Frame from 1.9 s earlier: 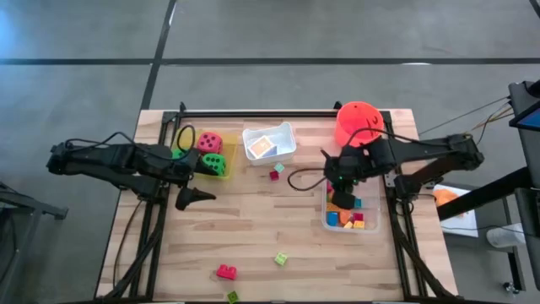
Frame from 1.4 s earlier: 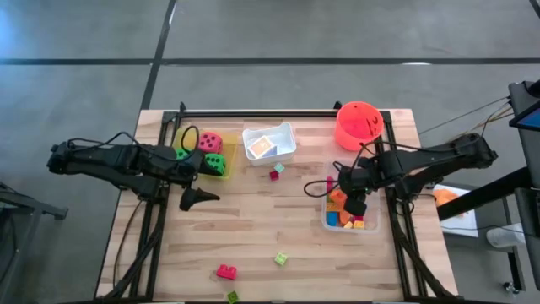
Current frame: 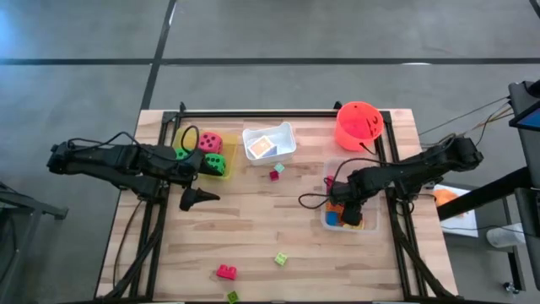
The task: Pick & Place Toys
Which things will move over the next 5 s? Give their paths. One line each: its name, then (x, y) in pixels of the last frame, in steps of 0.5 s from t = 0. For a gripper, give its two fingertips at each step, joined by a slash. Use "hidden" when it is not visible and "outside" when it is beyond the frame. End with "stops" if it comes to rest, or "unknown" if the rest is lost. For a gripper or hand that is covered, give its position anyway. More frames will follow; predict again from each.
robot's left gripper: (223, 175)/(220, 197) (223, 175)/(220, 197) (223, 175)/(220, 197) (224, 172)/(221, 195) (234, 177)/(231, 198) (232, 210)/(225, 234) (228, 239)/(220, 265) (224, 249)/(217, 274) (228, 255)/(221, 279) (230, 262)/(221, 282) (226, 267)/(222, 275)
robot's right gripper: (351, 206)/(352, 200) (350, 206)/(351, 200) (349, 212)/(353, 200) (348, 213)/(353, 198) (346, 212)/(350, 196) (341, 216)/(346, 198) (333, 222)/(339, 205) (330, 219)/(336, 201) stops

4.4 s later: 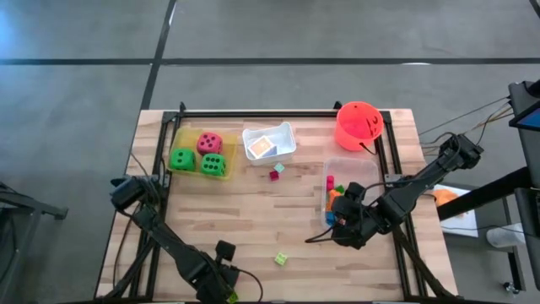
red toy brick: hidden hidden (226, 261) (235, 231) (253, 199) (266, 192) (271, 193) stops
robot's left gripper: (230, 261)/(221, 283) (226, 267)/(222, 276) (222, 256)/(218, 265) (237, 227)/(236, 238) (257, 189)/(258, 199) (273, 188)/(273, 198) (276, 190)/(276, 201) (277, 192)/(276, 203) (279, 191)/(278, 202) (279, 191)/(278, 202) (279, 186)/(277, 211)
robot's right gripper: (327, 220)/(334, 202) (327, 220)/(333, 203) (325, 222)/(330, 204) (317, 217)/(323, 198) (306, 197)/(318, 179) (285, 189)/(294, 170) (277, 198)/(282, 176) (276, 209)/(277, 185) (267, 204)/(269, 181) (266, 198)/(267, 186) (266, 199)/(267, 187)

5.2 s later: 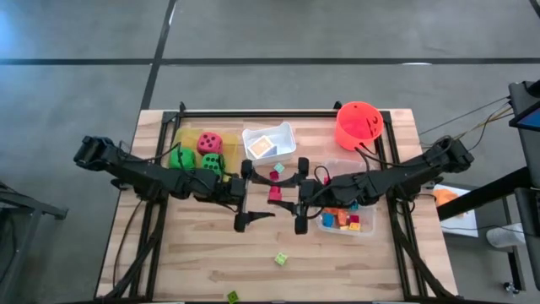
red toy brick: (275, 194) (300, 180) hidden hidden hidden hidden hidden hidden (337, 210) hidden (340, 216)
robot's left gripper: (277, 185)/(275, 213) (256, 189)/(257, 208) (245, 185)/(248, 204) (242, 185)/(245, 203) (242, 185)/(245, 203) (242, 182)/(246, 201) (242, 182)/(246, 201) (242, 182)/(246, 201) (242, 180)/(247, 198) (236, 211)/(235, 231) (230, 253)/(228, 274)
robot's right gripper: (267, 199)/(268, 187) (292, 186)/(294, 176) (340, 190)/(344, 183) (341, 203)/(346, 196) (343, 213)/(346, 205) (340, 217)/(342, 209) (339, 217)/(342, 209) (338, 221)/(342, 209) (339, 221)/(344, 203) (336, 220)/(342, 200) (322, 220)/(332, 201)

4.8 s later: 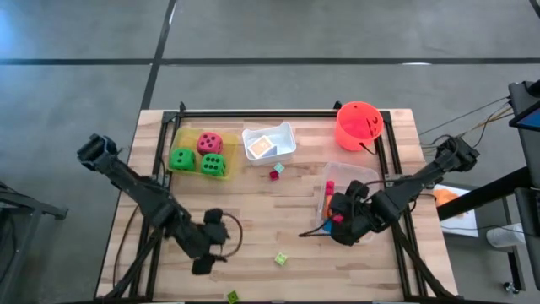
red toy brick: (340, 216) hidden (346, 215) (346, 215) (346, 215) (346, 215) (346, 215) (346, 215) (347, 215) (351, 213) (353, 213)
robot's left gripper: (230, 238)/(227, 259) (229, 269)/(230, 291) (226, 281)/(232, 301) (228, 286)/outside (236, 297)/outside (230, 288)/outside (233, 283)/(237, 302) stops
robot's right gripper: (331, 220)/(339, 200) (309, 224)/(320, 205) (305, 227)/(316, 208) (304, 229)/(315, 210) (305, 230)/(315, 211) (305, 231)/(315, 212) (305, 232)/(315, 213) (305, 233)/(315, 213) (306, 234)/(315, 214) (313, 228)/(324, 209) (314, 228)/(324, 209)

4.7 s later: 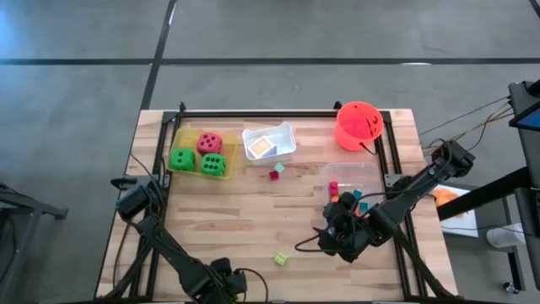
lime green toy brick: hidden hidden hidden hidden hidden hidden hidden hidden hidden (244, 263) (257, 246)
robot's left gripper: (232, 284)/outside (233, 280)/(236, 300) (230, 277)/(233, 297) (231, 263)/(233, 282) (229, 256)/(233, 275) (233, 264)/(238, 284) (232, 263)/(237, 282) (230, 262)/(233, 275) (232, 269)/(233, 276) (246, 259)/(247, 268) (261, 246)/(260, 253)
robot's right gripper: (314, 229)/(325, 210) (311, 228)/(321, 209) (306, 228)/(315, 207) (307, 229)/(316, 208) (308, 233)/(317, 211) (308, 234)/(317, 212) (308, 234)/(317, 212) (308, 234)/(317, 212) (304, 238)/(312, 216) (295, 257)/(299, 230) (269, 271)/(276, 251)

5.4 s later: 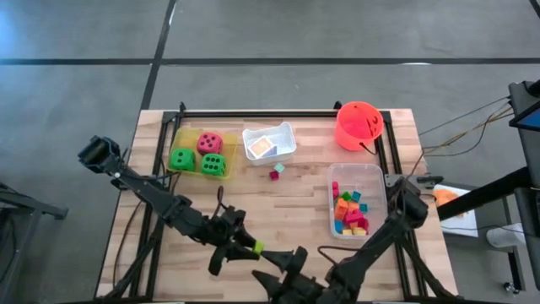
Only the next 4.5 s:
lime green toy brick: (257, 247) (255, 254) (254, 257) (253, 258) (266, 252) (314, 222) hidden hidden hidden hidden
robot's left gripper: (261, 251)/(258, 258) (259, 257)/(255, 264) (258, 258)/(255, 265) (260, 255)/(253, 269) (260, 250)/(251, 273) (254, 237)/(251, 260) (252, 228)/(249, 252) (251, 214)/(251, 240) (241, 171)/(252, 194) (249, 200)/(254, 224)
robot's right gripper: (253, 270)/(261, 252) (246, 265)/(253, 246) (247, 255)/(250, 246) (247, 253)/(249, 246) (255, 248)/(258, 241) (311, 224)/(312, 214) (347, 202)/(349, 194) (351, 205)/(354, 198) (347, 205)/(349, 199) (353, 209)/(355, 202)

